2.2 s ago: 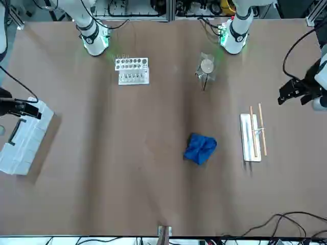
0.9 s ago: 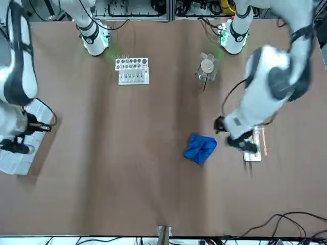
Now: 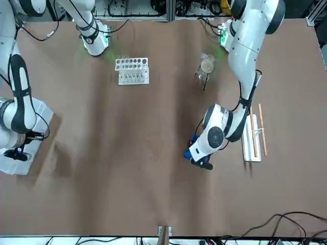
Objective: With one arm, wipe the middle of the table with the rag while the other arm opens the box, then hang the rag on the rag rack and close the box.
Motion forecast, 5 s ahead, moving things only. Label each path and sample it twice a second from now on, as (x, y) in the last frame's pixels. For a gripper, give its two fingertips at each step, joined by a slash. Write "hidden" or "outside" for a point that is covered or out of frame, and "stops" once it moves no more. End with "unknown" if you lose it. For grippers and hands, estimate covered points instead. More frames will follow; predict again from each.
blue rag: (200, 149) (201, 150) (217, 155) (239, 146) (201, 144) (166, 140) (151, 138) (168, 152) (180, 153) (209, 147) (247, 141)
translucent plastic box with black handle: (26, 136) (25, 136) (24, 135) (22, 134) stops
left gripper: (22, 137)/(15, 134) (19, 136)/(12, 133) (11, 133)/(4, 131) (4, 130)/(0, 128) outside outside outside (26, 116)/(7, 117) (34, 105)/(12, 104) (31, 97)/(10, 97) (29, 97)/(7, 95)
right gripper: (195, 148)/(203, 152) (197, 149)/(201, 151) (215, 154)/(218, 156) (237, 142)/(238, 145) (200, 141)/(203, 143) (166, 138)/(169, 140) (149, 135)/(153, 136) (166, 150)/(171, 152) (179, 151)/(183, 153) (205, 145)/(208, 148) (247, 138)/(249, 142)

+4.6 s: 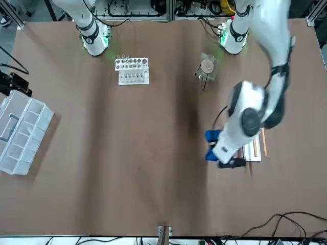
blue rag: (217, 145) (255, 139) (259, 139) (264, 138) stops
left gripper: (31, 96)/(10, 95) (29, 97)/(7, 95) (31, 100)/(9, 98) (34, 102)/(12, 101) (35, 104)/(13, 103) outside outside outside outside outside (15, 134)/(10, 136)
right gripper: (212, 143)/(215, 147) (256, 137)/(257, 140) (261, 137)/(262, 140) (266, 136)/(266, 140) (266, 137)/(267, 140) (263, 138)/(263, 143) (264, 139)/(264, 147) (273, 128)/(281, 134) (283, 113)/(300, 117) (291, 102)/(316, 103) (290, 101)/(315, 102)

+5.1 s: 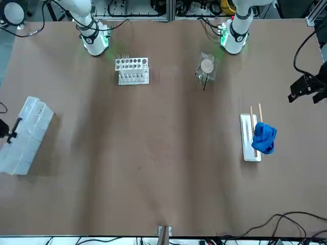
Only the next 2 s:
left gripper: (15, 134)/(10, 136) (16, 141)/(11, 140) (18, 140)/(9, 139) (21, 129)/(5, 128) (23, 119)/(1, 120)
right gripper: (290, 101)/(315, 102) (282, 106)/(306, 107) (280, 109)/(303, 109) (286, 110)/(310, 108) (291, 110)/(315, 108)

